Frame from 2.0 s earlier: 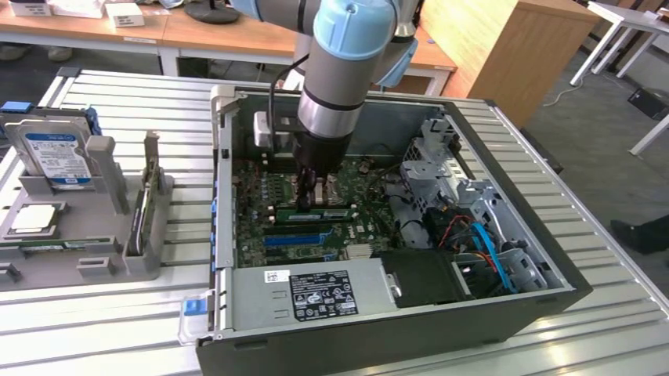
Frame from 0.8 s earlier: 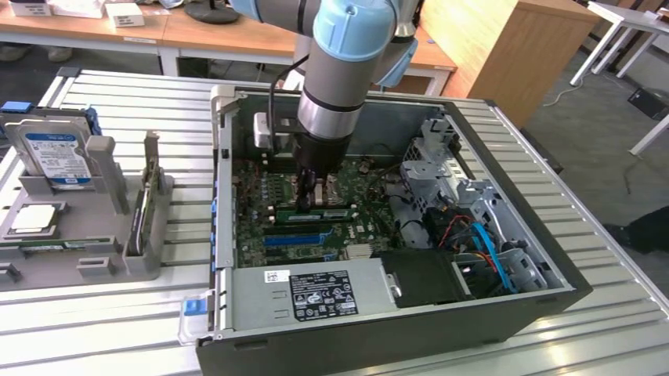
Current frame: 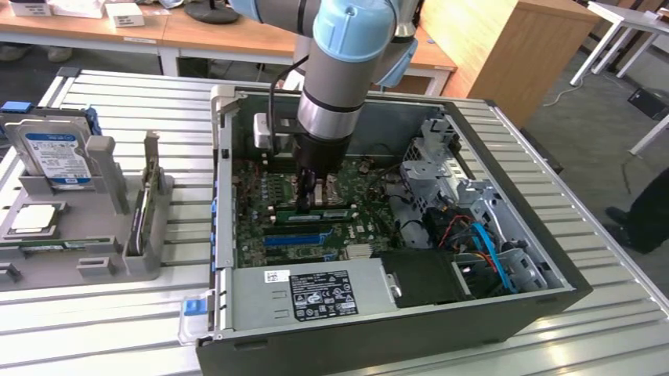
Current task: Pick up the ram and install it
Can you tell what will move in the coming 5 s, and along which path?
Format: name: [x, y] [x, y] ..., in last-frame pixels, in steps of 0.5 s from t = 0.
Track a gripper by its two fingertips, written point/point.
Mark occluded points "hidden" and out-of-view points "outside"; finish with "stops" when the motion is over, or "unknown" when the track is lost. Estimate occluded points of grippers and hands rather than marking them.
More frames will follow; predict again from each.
black robot gripper: [303, 212]/[304, 208] [303, 212]/[304, 208] [303, 213]/[304, 209] [303, 213]/[304, 209] [303, 213]/[304, 209] [304, 206]/[305, 202] [305, 200]/[307, 196] [306, 196]/[307, 192] [307, 192]/[308, 188] stops

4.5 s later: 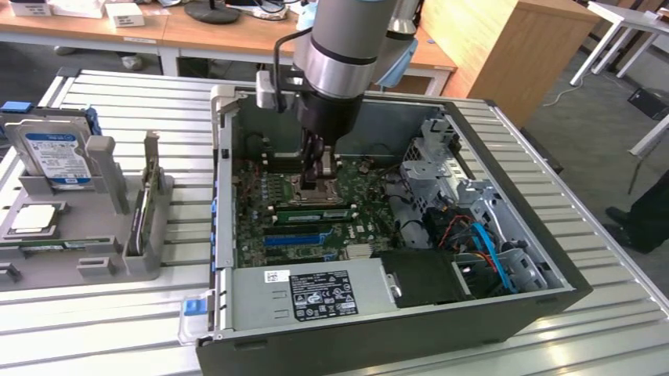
black robot gripper: [307, 189]/[308, 185] [308, 188]/[309, 184] [309, 187]/[310, 183] [309, 186]/[310, 182] [318, 186]/[319, 182] [326, 186]/[327, 182] [330, 186]/[331, 182] stops

